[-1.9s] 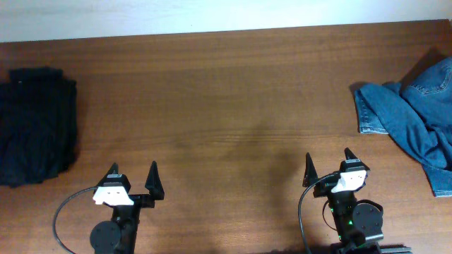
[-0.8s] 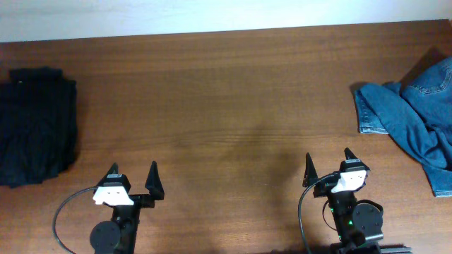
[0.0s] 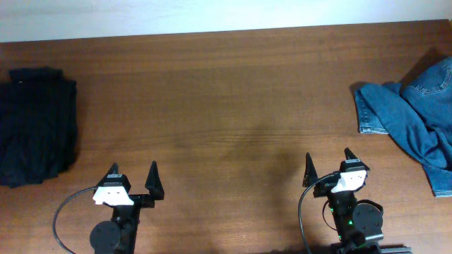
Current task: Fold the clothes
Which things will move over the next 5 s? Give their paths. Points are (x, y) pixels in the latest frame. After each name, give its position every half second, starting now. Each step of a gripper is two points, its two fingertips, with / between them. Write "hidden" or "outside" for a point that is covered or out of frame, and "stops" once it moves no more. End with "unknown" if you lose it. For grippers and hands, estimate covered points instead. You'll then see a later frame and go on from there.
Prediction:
robot's right gripper: (310, 154)/(346, 149) (310, 154)/(347, 149) (310, 154)/(346, 149) (310, 154)/(347, 149) (302, 154)/(337, 144) (370, 149)/(416, 151) (369, 172)/(416, 168) (356, 121)/(402, 133) (383, 80)/(424, 98) (425, 88)/outside (398, 95)/(427, 104)

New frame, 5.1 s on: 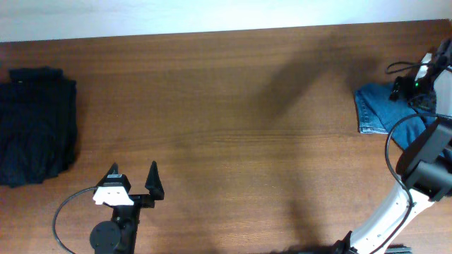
blue jeans: (417, 120) (417, 120) (417, 120) (415, 121) (403, 104) (377, 104) (324, 114) (272, 124) (268, 128) stops
robot's right gripper: (393, 99)/(423, 108) (389, 107)/(414, 113) (396, 110)/(407, 114) (394, 117)/(394, 117) (378, 64)/(379, 64) (329, 26)/(329, 26) (232, 52)/(233, 51) (194, 70)/(218, 63) (241, 54)/(278, 48) (386, 54)/(426, 72) (397, 85)/(429, 109)

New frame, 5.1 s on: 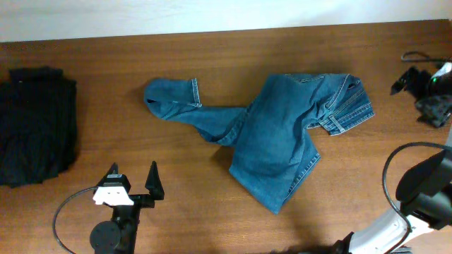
blue jeans: (268, 128) (268, 128) (268, 128) (268, 128) (268, 128) (268, 128) (269, 129) (275, 124) (273, 119) (269, 116) (270, 116)
robot's right gripper: (392, 93)/(419, 118) (371, 114)/(386, 131) (359, 119)/(372, 136) (352, 115)/(363, 130) (347, 113)/(356, 126) (349, 109)/(356, 119) (350, 113)/(350, 114) (364, 60)/(365, 60) (328, 28)/(329, 27) (325, 13)/(326, 12) (328, 28)/(329, 28)

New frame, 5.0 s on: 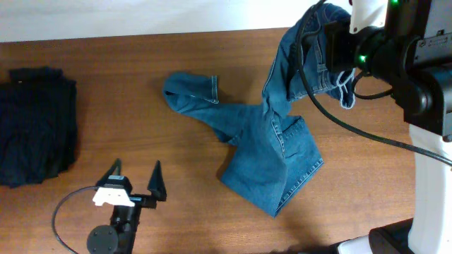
blue jeans: (270, 116) (275, 109) (282, 101) (290, 92) (318, 77) (321, 74) (325, 71) (326, 72) (323, 70) (314, 65) (305, 61)
robot's left gripper: (120, 160)/(156, 162) (112, 157)/(152, 156) (118, 104)/(156, 101) (123, 99)/(159, 96) (148, 111)/(179, 108) (213, 135)/(248, 141) (248, 144)/(290, 154) (263, 135)/(304, 141) (277, 120)/(299, 121) (281, 112)/(281, 112) (223, 66)/(224, 67)
robot's right gripper: (328, 28)/(329, 28) (342, 13)/(343, 13) (346, 1)/(348, 1) outside outside outside outside outside outside outside outside

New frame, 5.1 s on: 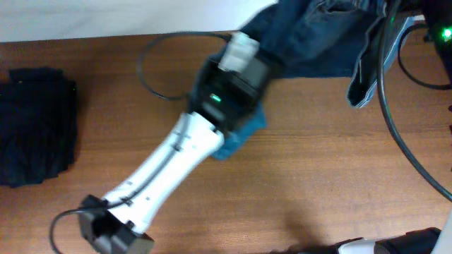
blue jeans: (304, 60) (306, 65) (308, 69) (311, 74) (308, 74) (301, 77) (282, 85) (275, 101) (268, 117) (267, 123) (270, 122)
robot's left gripper: (207, 58)/(208, 58) (102, 22)/(150, 24) (217, 108)/(244, 115) (250, 126)/(281, 133) (242, 119)/(275, 122) (231, 100)/(231, 100) (153, 76)/(153, 76) (135, 93)/(139, 93) (144, 111)/(145, 111) (180, 133)/(185, 133) (195, 165)/(200, 165)
robot's right gripper: outside outside outside outside outside outside outside (378, 5)/(380, 5) (358, 45)/(359, 45) (335, 54)/(337, 53) (334, 54)/(335, 53)

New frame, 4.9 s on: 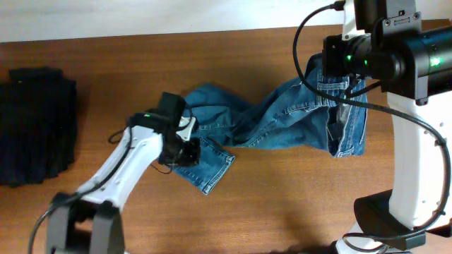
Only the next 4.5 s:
blue jeans: (270, 122) (270, 122) (270, 122) (260, 122) (263, 122) (266, 121) (273, 119) (277, 117) stops
robot's left gripper: (192, 161)/(198, 161) (193, 167)/(196, 167) (192, 165)/(195, 165) (178, 154)/(179, 154) (154, 144)/(155, 144) (144, 138)/(145, 138) (150, 131)/(151, 131) (151, 127)/(152, 127) (149, 127)/(154, 127) (157, 134)/(169, 134)
robot's right gripper: (334, 54)/(335, 53) (334, 54)/(335, 53) (334, 54)/(335, 53) (317, 67)/(318, 67) (324, 82)/(325, 82) (370, 81)/(371, 81) (385, 79)/(388, 80) (397, 78)/(426, 91) (400, 61)/(433, 79) (405, 110)/(405, 111)

